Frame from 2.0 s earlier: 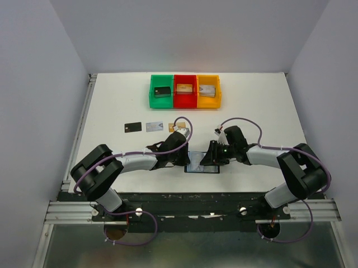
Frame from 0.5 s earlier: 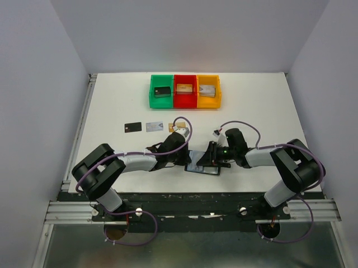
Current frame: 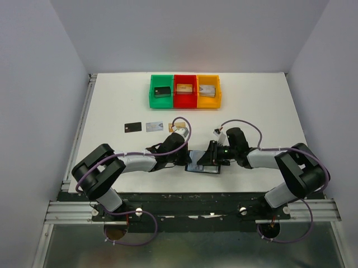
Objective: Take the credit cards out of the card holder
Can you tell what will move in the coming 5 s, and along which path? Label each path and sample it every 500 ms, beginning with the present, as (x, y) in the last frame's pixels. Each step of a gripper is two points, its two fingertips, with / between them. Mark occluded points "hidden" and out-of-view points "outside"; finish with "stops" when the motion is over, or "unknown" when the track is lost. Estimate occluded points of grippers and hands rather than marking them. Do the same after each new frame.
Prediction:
silver credit card: (197, 161) (199, 161) (200, 161) (201, 161) (204, 161) (209, 157) (200, 161) (194, 175) (193, 176) (191, 171) (162, 140)
robot's left gripper: (191, 161)/(191, 161) (191, 161)/(191, 161) (191, 161)/(191, 161) (191, 161)/(191, 161) (190, 162)/(190, 162) (188, 163)/(188, 163) (176, 131)/(187, 133) (184, 154)/(185, 164) (188, 169)/(188, 175) (187, 169)/(187, 169) (158, 139)/(158, 139)
robot's right gripper: (197, 163)/(199, 164) (199, 163)/(201, 164) (201, 164)/(202, 164) (202, 164)/(202, 164) (206, 165)/(206, 165) (211, 162)/(211, 162) (206, 160)/(206, 160) (201, 181)/(201, 181) (198, 179)/(198, 179) (197, 176)/(200, 169) (213, 155)/(221, 149)

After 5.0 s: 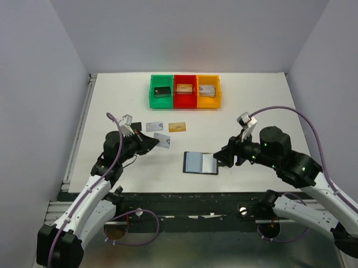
silver credit card: (162, 140) (155, 138) (155, 137) (156, 136) (156, 137) (156, 137) (156, 137) (157, 138) hidden (157, 138) (157, 138)
robot's left gripper: (159, 140)/(159, 140) (151, 138)/(151, 138) (153, 135)/(153, 135) (153, 133)/(153, 133) (152, 136)/(153, 135) (149, 137)/(153, 134) (145, 139)/(151, 135) (138, 136)/(145, 132) (172, 148)/(178, 147) (176, 158)/(181, 157) (177, 158)/(183, 158)
robot's right gripper: (214, 155)/(221, 149) (208, 160)/(215, 155) (206, 161)/(213, 156) (207, 160)/(214, 156) (208, 160)/(215, 155) (208, 160)/(215, 156) (208, 160)/(215, 156) (211, 158)/(220, 156) (224, 163)/(235, 165) (221, 166)/(230, 168) (222, 164)/(226, 165)

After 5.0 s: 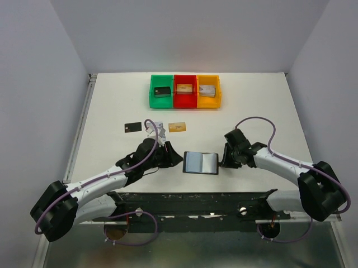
robot's left gripper: (177, 159)/(183, 158) (178, 159)/(184, 158) (186, 159)/(192, 158) (186, 161)/(192, 161) (186, 163)/(192, 163) (187, 164)/(194, 164) (191, 164)/(197, 165) (199, 164)/(205, 165) (208, 166)/(214, 168) (185, 162)/(194, 163) (183, 165)/(193, 166)

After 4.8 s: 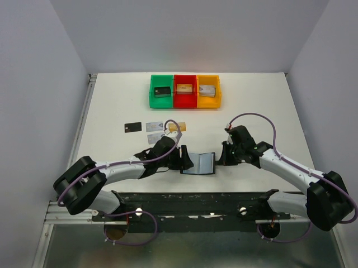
robot's left gripper: (184, 164)/(193, 165) (184, 165)/(193, 166) (181, 160)/(191, 160) (184, 165)/(194, 166) (185, 165)/(195, 166) (193, 166)/(202, 168) (196, 166)/(205, 168) (207, 166)/(215, 169) (197, 159)/(205, 161) (191, 163)/(191, 163) (189, 163)/(189, 163)
robot's right gripper: (220, 163)/(220, 163) (220, 163)/(220, 163) (220, 164)/(220, 164) (220, 164)/(220, 164) (220, 164)/(220, 164) (220, 164)/(220, 164) (220, 164)/(220, 164) (223, 164)/(231, 164) (214, 160)/(217, 160) (201, 160)/(203, 160) (199, 164)/(201, 165)

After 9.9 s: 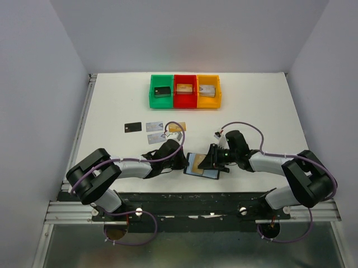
gold credit card: (199, 164) (198, 163) (198, 163) (198, 163) (200, 163) (202, 163) (204, 164) (205, 164) (206, 164) (208, 164) (211, 165)
robot's right gripper: (199, 167)/(201, 168) (200, 167)/(202, 168) (197, 163)/(199, 164) (196, 165)/(199, 166) (195, 164)/(198, 166) (197, 164)/(200, 165) (199, 164)/(201, 165) (200, 165)/(203, 166) (202, 165)/(204, 165) (204, 165)/(205, 166) (207, 166)/(207, 166)

